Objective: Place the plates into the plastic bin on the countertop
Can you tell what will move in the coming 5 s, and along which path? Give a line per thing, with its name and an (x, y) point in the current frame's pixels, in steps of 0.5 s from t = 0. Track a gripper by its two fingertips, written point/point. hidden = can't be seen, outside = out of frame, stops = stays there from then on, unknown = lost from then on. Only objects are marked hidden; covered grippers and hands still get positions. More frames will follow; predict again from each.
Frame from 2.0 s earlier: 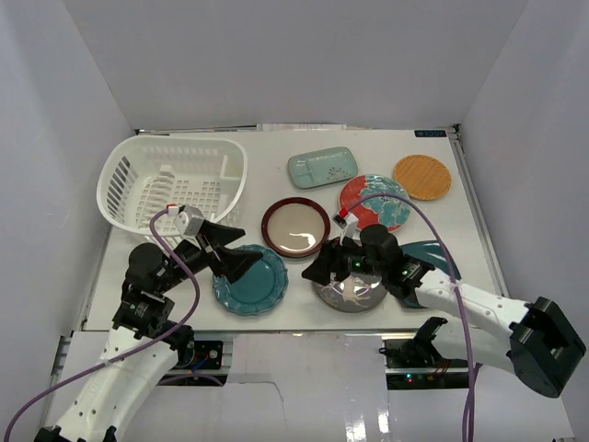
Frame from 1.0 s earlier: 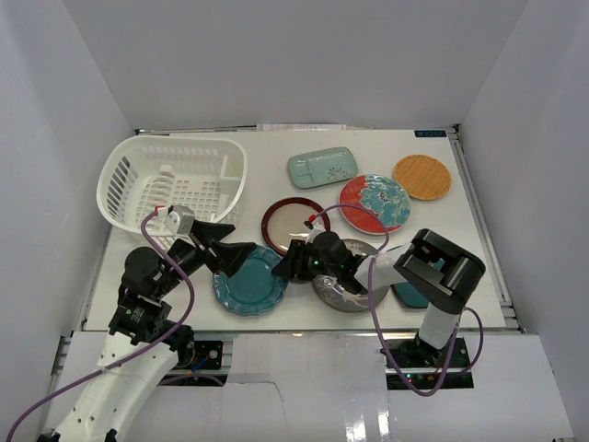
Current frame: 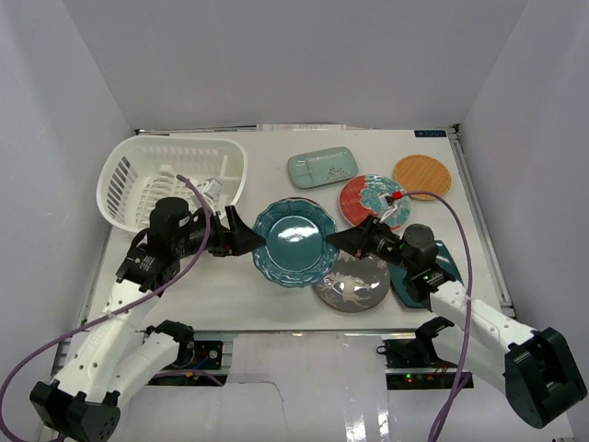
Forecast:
teal scalloped plate: (295, 242) (298, 246) (287, 233) (221, 178) (184, 175) (179, 198) (182, 202) stops
beige plate with dark red rim: (295, 227) (295, 227) (295, 227) (295, 227) (295, 227) (295, 227) (295, 227) (295, 227) (291, 227) (304, 213) (300, 224)
robot's left gripper: (246, 239)/(265, 239) (263, 254)/(270, 253) (271, 248)/(272, 248) (221, 187)/(222, 186) (165, 198)/(166, 195) (164, 214)/(167, 210) (153, 208)/(167, 184) (159, 200)/(179, 180) (175, 194)/(195, 180) (227, 211)/(243, 208) (269, 238)/(278, 236)
robot's right gripper: (326, 237)/(326, 237) (329, 238)/(329, 238) (328, 236)/(331, 237) (336, 241)/(342, 239) (338, 248)/(351, 246) (337, 244)/(353, 245) (332, 221)/(339, 222) (320, 227)/(330, 228) (320, 221)/(320, 221) (339, 204)/(339, 204) (333, 218)/(333, 218)

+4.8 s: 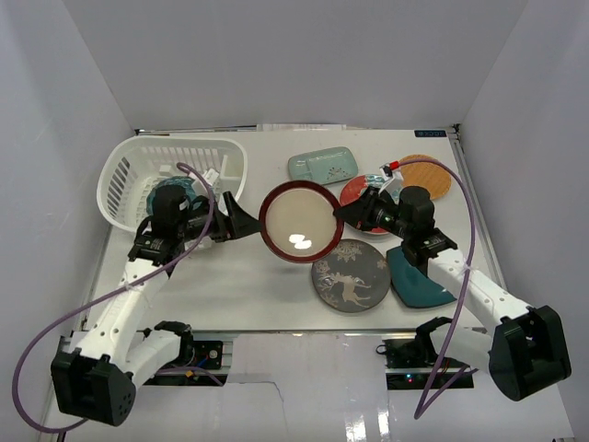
beige plate with dark red rim: (301, 221) (300, 228) (250, 192) (192, 171) (180, 190) (182, 200) stops
gray deer plate: (351, 275) (351, 275) (351, 275) (351, 275) (351, 275) (351, 275) (351, 275) (351, 275) (351, 275) (327, 249) (274, 198)
robot's left gripper: (249, 228)/(264, 226) (273, 235)/(276, 234) (249, 207)/(252, 205) (166, 186)/(169, 183) (161, 207)/(165, 202) (146, 205)/(165, 183) (185, 194)/(201, 184) (299, 255)/(313, 257) (311, 272)/(325, 272) (322, 267)/(322, 267) (281, 237)/(281, 237)
robot's right gripper: (335, 210)/(335, 210) (334, 220)/(334, 220) (334, 221)/(350, 218) (336, 243)/(354, 240) (338, 249)/(355, 245) (339, 250)/(357, 246) (346, 247)/(356, 245) (358, 232)/(368, 230) (360, 232)/(370, 230) (359, 236)/(369, 234) (354, 238)/(369, 236)

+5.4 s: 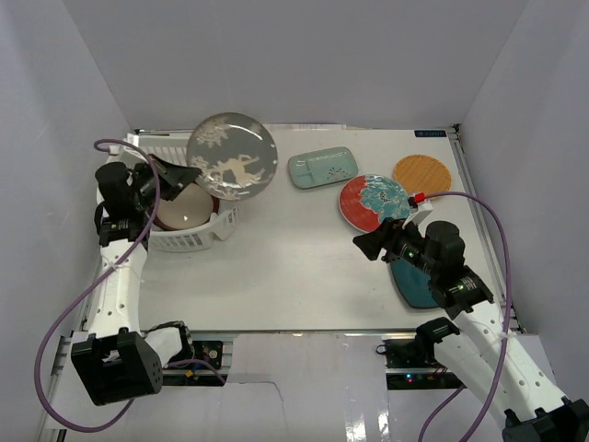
gray deer plate: (232, 157) (183, 171) (181, 194) (184, 200) stops
red and teal floral plate: (375, 204) (375, 204) (375, 204) (375, 204) (375, 204) (375, 204) (375, 204) (366, 210) (309, 184) (217, 172) (175, 193)
robot's left gripper: (201, 170)/(201, 170) (158, 182)/(158, 182) (155, 201)/(158, 198) (143, 202)/(164, 181) (248, 198)/(269, 192) (319, 230)/(337, 222) (341, 217)/(353, 210) (347, 210)/(347, 210) (299, 211)/(299, 211) (152, 171)/(152, 171) (151, 209)/(151, 209)
robot's right gripper: (354, 238)/(370, 236) (350, 241)/(366, 239) (350, 245)/(365, 243) (351, 246)/(367, 244) (360, 235)/(373, 235) (375, 219)/(389, 218) (375, 223)/(389, 223) (370, 230)/(384, 229) (371, 225)/(384, 224) (362, 230)/(375, 228) (353, 238)/(365, 237)

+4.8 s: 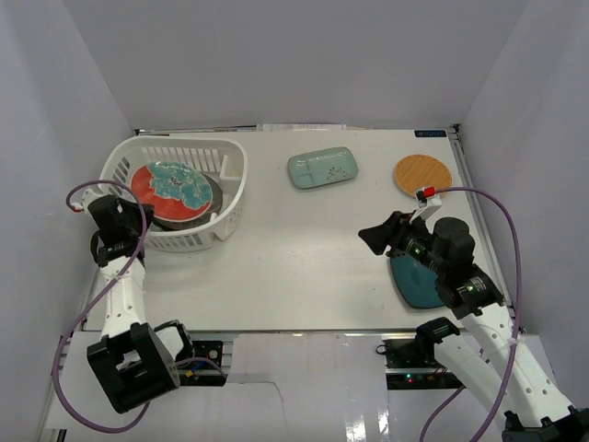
red and teal floral plate: (172, 192) (178, 194) (182, 197) stops
pale green rectangular plate: (323, 168) (323, 168) (323, 168) (323, 168) (320, 166) (336, 174) (334, 211) (326, 223) (246, 161) (200, 173) (190, 182)
robot's left gripper: (150, 205)/(150, 205) (151, 208)/(154, 203) (136, 201)/(151, 178) (183, 183)/(203, 171) (252, 194)/(267, 201) (263, 197)/(279, 202) (288, 218)/(309, 220) (309, 226)/(309, 226) (241, 179)/(241, 179) (180, 179)/(180, 179) (173, 195)/(173, 195)
robot's right gripper: (359, 232)/(372, 230) (348, 239)/(361, 238) (340, 223)/(355, 226) (337, 180)/(353, 188) (338, 173)/(342, 176) (355, 172)/(355, 172) (354, 192)/(354, 192) (353, 207)/(357, 209) (355, 213)/(368, 214) (354, 235)/(368, 235) (354, 244)/(369, 242)

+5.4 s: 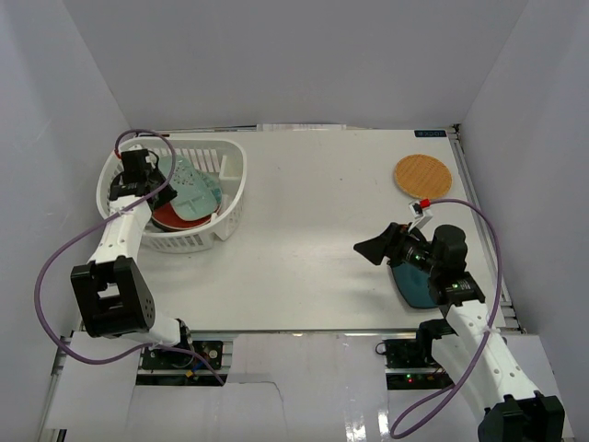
dark teal square plate: (428, 274) (428, 274) (428, 274) (428, 274) (428, 274) (418, 266) (380, 227) (260, 172) (190, 187) (183, 190) (178, 191)
robot's left gripper: (165, 199)/(173, 194) (159, 180)/(183, 166) (337, 237)/(358, 241) (376, 265)/(393, 265) (393, 258)/(402, 258) (393, 260)/(395, 260) (349, 202)/(349, 201) (169, 153)/(169, 153) (165, 202)/(165, 202) (153, 203)/(153, 202) (144, 208)/(154, 184)
robot's right gripper: (355, 245)/(369, 244) (363, 230)/(371, 230) (421, 159)/(421, 159) (393, 188)/(399, 186) (390, 193)/(396, 190) (387, 198)/(394, 195) (380, 206)/(400, 198) (375, 213)/(394, 204) (363, 225)/(381, 222) (358, 222)/(376, 225) (388, 208)/(405, 219)

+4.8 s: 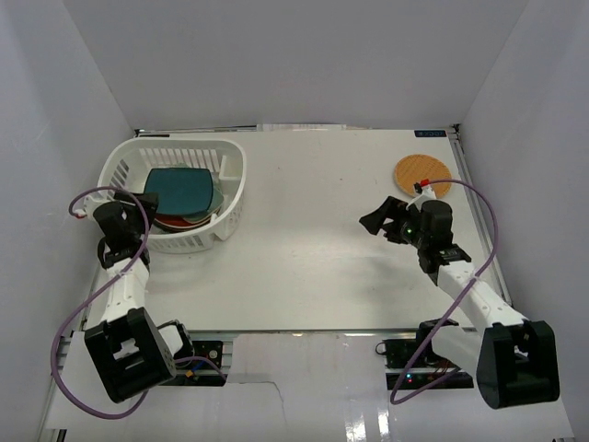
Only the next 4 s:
dark teal square plate: (179, 192) (178, 190) (189, 198) (189, 198) (189, 198) (189, 198) (189, 198) (191, 200) (193, 201)
orange woven plate: (422, 177) (422, 177) (422, 177) (395, 167) (274, 132) (187, 170) (185, 192) (190, 189) (199, 190)
robot's left gripper: (147, 210)/(154, 193) (144, 199)/(159, 177) (165, 163)/(192, 152) (178, 160)/(204, 152) (222, 162)/(242, 177) (225, 171)/(247, 194) (209, 171)/(237, 190) (197, 164)/(226, 174) (183, 160)/(213, 163)
robot's right gripper: (362, 218)/(382, 225) (419, 202)/(429, 215) (424, 184)/(428, 196) (418, 190)/(418, 191) (304, 143)/(304, 143) (206, 176)/(206, 177) (190, 185)/(208, 188) (193, 183)/(216, 182) (230, 181)/(254, 177)

